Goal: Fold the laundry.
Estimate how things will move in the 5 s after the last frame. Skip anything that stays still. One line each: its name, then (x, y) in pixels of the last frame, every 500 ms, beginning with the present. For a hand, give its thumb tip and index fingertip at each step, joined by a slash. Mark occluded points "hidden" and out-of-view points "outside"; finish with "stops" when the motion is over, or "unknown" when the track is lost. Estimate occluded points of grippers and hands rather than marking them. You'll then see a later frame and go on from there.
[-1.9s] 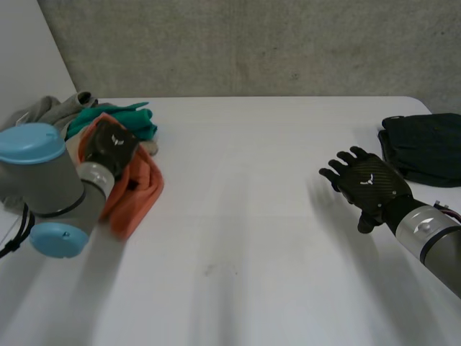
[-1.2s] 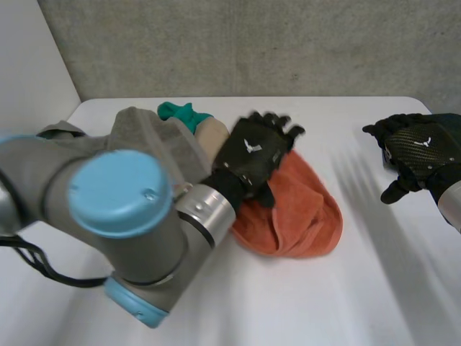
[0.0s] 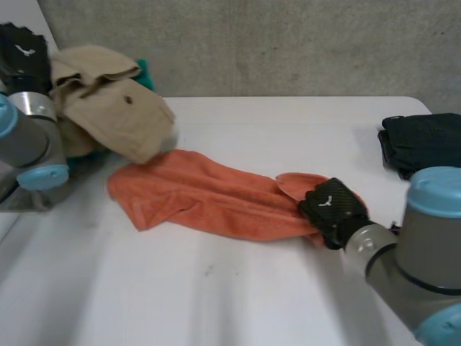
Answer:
orange towel: (227, 200) (234, 203) (263, 203) (291, 202) (279, 98) (276, 121) (289, 185) (292, 187) (277, 144) (292, 195) (266, 174)
gray towel: (25, 148) (42, 148) (47, 150) (52, 152) (54, 159) stops
tan shorts: (108, 105) (119, 143) stops
left robot hand: (50, 76)/(49, 52) (119, 138)/(133, 70) (130, 153)/(145, 99) (142, 167)/(157, 129) (141, 73)/(153, 56) (164, 112)/(177, 90) (175, 185)/(192, 147) (170, 184)/(187, 143) (114, 117)/(128, 69) (136, 138)/(149, 108) (143, 124)/(156, 92)
right robot hand: (324, 239)/(302, 210) (353, 228)/(319, 190) (376, 217)/(342, 183) (400, 207)/(365, 176) (398, 109)/(376, 79) (363, 150)/(344, 122) (362, 201)/(330, 164) (364, 186)/(336, 159) outside (429, 159)/(405, 137) (386, 169)/(369, 133)

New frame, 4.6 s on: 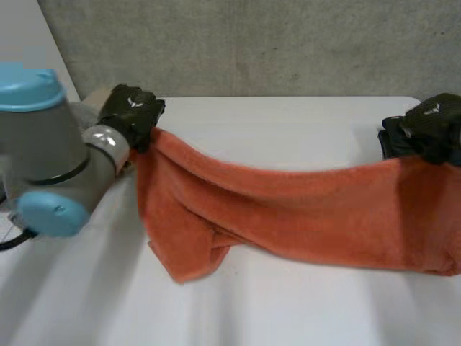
orange towel: (297, 210) (258, 165) (219, 119) (191, 114) (193, 125) (191, 119) (299, 184) (288, 76) (281, 159) (288, 166) (289, 193)
left robot hand: (145, 148)/(158, 123) (142, 118)/(155, 84) (138, 88)/(151, 46) (116, 41)/(134, 10) (111, 33)/(128, 5) (85, 9)/(99, 0) (114, 146)/(131, 115) (130, 9)/(137, 0) (150, 164)/(161, 133) (144, 170)/(156, 136) (131, 219)/(154, 182)
right robot hand: (429, 159)/(405, 137) (375, 171)/(360, 132) (322, 184)/(315, 127) (272, 190)/(274, 131) (283, 224)/(271, 164) (307, 192)/(301, 170) (450, 110)/(434, 88) (452, 7)/(443, 0) (388, 179)/(370, 150) (389, 201)/(382, 180) (425, 230)/(411, 213)

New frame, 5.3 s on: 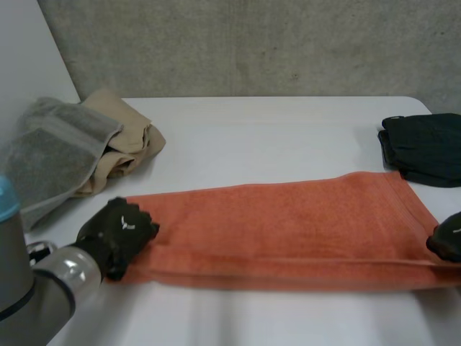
orange towel: (288, 234) (284, 224) (282, 218) (284, 218) (319, 226) (287, 227) (281, 228) (274, 229) (260, 228) (260, 231) (256, 233)
left robot hand: (119, 276)/(154, 236) (137, 225)/(159, 189) (143, 195)/(158, 143) (145, 206)/(163, 142) (140, 203)/(158, 132) (142, 203)/(161, 129) (167, 208)/(190, 132) (179, 204)/(203, 126) (207, 213)/(227, 136) (241, 255)/(258, 186) (235, 245)/(265, 172)
right robot hand: (452, 262)/(430, 247) (414, 209)/(389, 177) (411, 196)/(398, 148) (436, 221)/(422, 194) (454, 173)/(444, 153) (264, 242)/(245, 217) (305, 249)/(281, 220) (328, 239)/(294, 197) (279, 242)/(245, 181) (297, 252)/(280, 188) (284, 274)/(259, 208)

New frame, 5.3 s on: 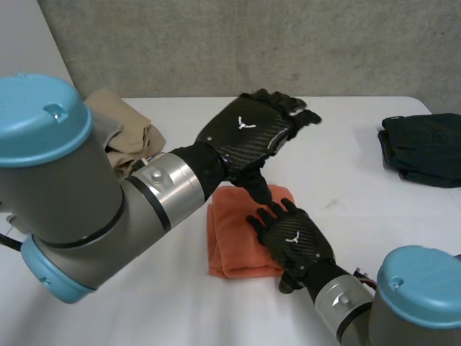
orange towel: (255, 231) (254, 231) (254, 220) (256, 216) (256, 215) (258, 214) (265, 209) (272, 198) (279, 187) (357, 142) (426, 122)
left robot hand: (266, 201)/(319, 120) (268, 213)/(320, 136) (262, 214)/(318, 138) (260, 211)/(316, 135) (263, 217)/(316, 140) (262, 216)/(314, 139) (260, 214)/(311, 137) (259, 214)/(309, 136) (257, 213)/(307, 135) (264, 201)/(314, 118) (272, 195)/(323, 108)
right robot hand: (284, 289)/(249, 218) (277, 275)/(245, 210) (276, 252)/(254, 203) (279, 247)/(252, 193) (286, 253)/(260, 196) (286, 241)/(264, 194) (299, 227)/(277, 181) (305, 214)/(285, 172) (311, 202)/(292, 164) (390, 146)/(375, 115) (460, 121)/(448, 94)

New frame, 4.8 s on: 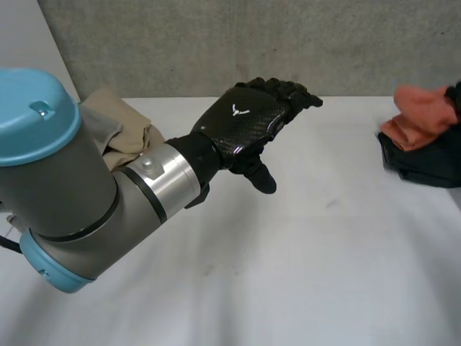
orange towel: (425, 118) (428, 130) stops
gray towel: (56, 157) (56, 157) (56, 157) (72, 115) (158, 167) (209, 220) (211, 216) (225, 200) (251, 212) (278, 223) (288, 227)
tan shorts: (115, 143) (115, 143) (115, 143) (125, 144) (139, 142) (144, 141) (144, 141) (143, 140) (138, 138) (133, 135) (113, 137)
green garment: hidden hidden hidden (103, 121) (102, 121) (101, 121) (101, 121) (99, 121) (93, 123) (86, 125) (61, 136)
left robot hand: (272, 190)/(321, 103) (274, 201)/(326, 115) (130, 161)/(154, 97) (100, 73)/(111, 38) (238, 114)/(255, 61) (226, 184)/(249, 118) (156, 197)/(180, 155) (182, 147)/(197, 117) (164, 152)/(176, 126) (146, 157)/(154, 135) (160, 178)/(176, 141)
right robot hand: (460, 121)/(448, 94) outside (339, 203)/(297, 141) (350, 218)/(310, 156) (384, 212)/(355, 147) (368, 229)/(337, 162) (345, 255)/(308, 190) (356, 242)/(324, 175) (363, 240)/(333, 174) (370, 237)/(343, 172) (377, 235)/(348, 169)

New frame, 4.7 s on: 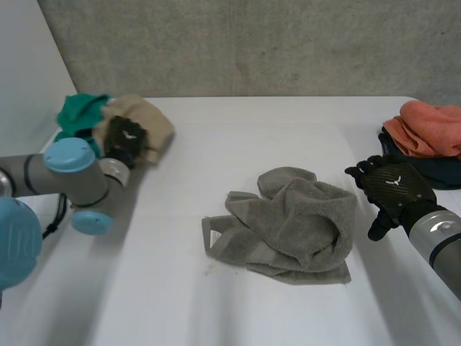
gray towel: (288, 227) (288, 227) (291, 227) (298, 213) (305, 163) (285, 192) (267, 169) (247, 160) (268, 155) (259, 132) (256, 200)
tan shorts: (131, 134) (101, 139) (83, 143) stops
green garment: (83, 126) (47, 143) (25, 153) (25, 153) (25, 153) (25, 153) (25, 153) hidden (25, 153) stops
left robot hand: (138, 159)/(145, 138) (174, 191)/(197, 143) (209, 222)/(237, 167) (228, 224)/(247, 189) (194, 154)/(211, 114) (183, 154)/(195, 122) (176, 94)/(186, 61) (108, 113)/(118, 84) (139, 121)/(144, 93) (132, 145)/(140, 115) (152, 212)/(162, 170)
right robot hand: (373, 236)/(346, 171) (380, 234)/(349, 168) (376, 231)/(347, 174) (364, 198)/(345, 162) (378, 108)/(359, 62) (369, 202)/(348, 144) (376, 238)/(361, 213) (450, 124)/(436, 99) (411, 107)/(396, 78) (408, 136)/(391, 104) (379, 207)/(361, 180)

